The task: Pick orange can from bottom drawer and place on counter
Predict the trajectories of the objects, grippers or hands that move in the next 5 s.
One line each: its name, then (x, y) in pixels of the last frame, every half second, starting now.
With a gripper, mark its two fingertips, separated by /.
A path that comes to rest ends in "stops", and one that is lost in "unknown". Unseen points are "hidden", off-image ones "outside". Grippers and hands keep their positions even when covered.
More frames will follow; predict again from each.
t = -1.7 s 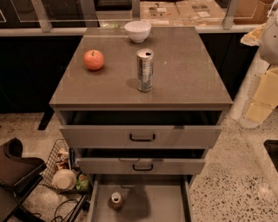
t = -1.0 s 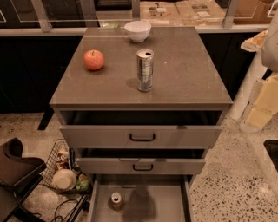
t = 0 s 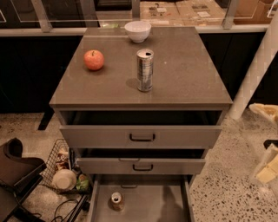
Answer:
robot gripper: (250, 107)/(258, 178) (256, 130)/(261, 202) (254, 144)/(258, 213) (246, 155)/(250, 217) (239, 166)/(243, 220) (229, 176)/(228, 220) (221, 184)/(220, 220) (217, 186)/(213, 220) (208, 190)/(203, 220) (198, 193)/(192, 220) (186, 193)/(180, 220)

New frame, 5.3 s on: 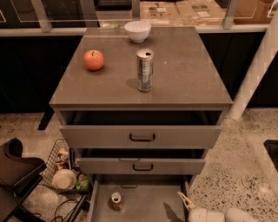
robot gripper: (179, 193)/(172, 220) (172, 186)/(164, 220) (162, 182)/(154, 220) (153, 181)/(144, 220) (145, 180)/(136, 220) (137, 179)/(128, 219) (131, 180)/(123, 219) (128, 182)/(120, 220) (125, 183)/(116, 220) (120, 186)/(113, 219) (116, 190)/(111, 214)

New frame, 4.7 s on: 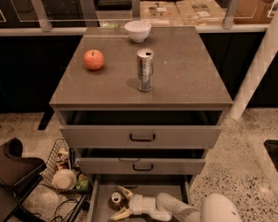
orange can: (117, 202) (116, 203) (116, 203) (116, 203) (116, 203) (119, 203) (124, 204) (129, 206) (135, 204) (141, 200) (143, 196)
robot gripper: (119, 187)/(111, 219) (115, 192)/(110, 212) (114, 194)/(109, 210) (114, 194)/(109, 209) (114, 194)/(109, 209) (117, 194)/(113, 210) (120, 194)/(118, 212) (125, 195)/(123, 214) (131, 193)/(129, 213) (136, 188)/(133, 209) (139, 183)/(135, 205)

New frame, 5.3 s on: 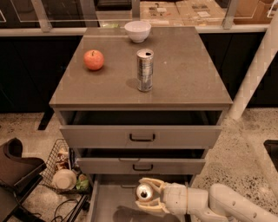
orange can: (144, 193) (143, 192) (148, 186) (155, 178) (162, 163) (172, 138) (190, 108) (193, 98) (195, 88) (190, 80) (196, 59)
robot gripper: (140, 181)/(136, 202) (139, 179)/(134, 202) (143, 172)/(137, 197) (150, 163)/(143, 189) (156, 145)/(149, 172) (167, 117)/(158, 142) (186, 86)/(175, 108) (190, 76)/(179, 97) (194, 66)/(182, 86) (188, 61)/(179, 76) (195, 40)/(185, 55)

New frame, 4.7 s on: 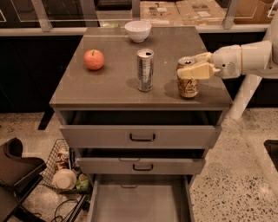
orange can: (188, 77) (200, 50) (210, 32) (214, 25) (207, 35) (200, 44) (193, 49) (188, 51) (183, 53) stops
robot gripper: (186, 59)/(177, 72) (199, 31)/(189, 46) (210, 13)/(200, 26) (214, 7)/(205, 18) (207, 17)/(198, 28) (200, 28)/(191, 38) (194, 33)/(185, 42) (189, 36)/(180, 45) (184, 39)/(175, 49) (183, 40)/(175, 50) (183, 41)/(174, 51)

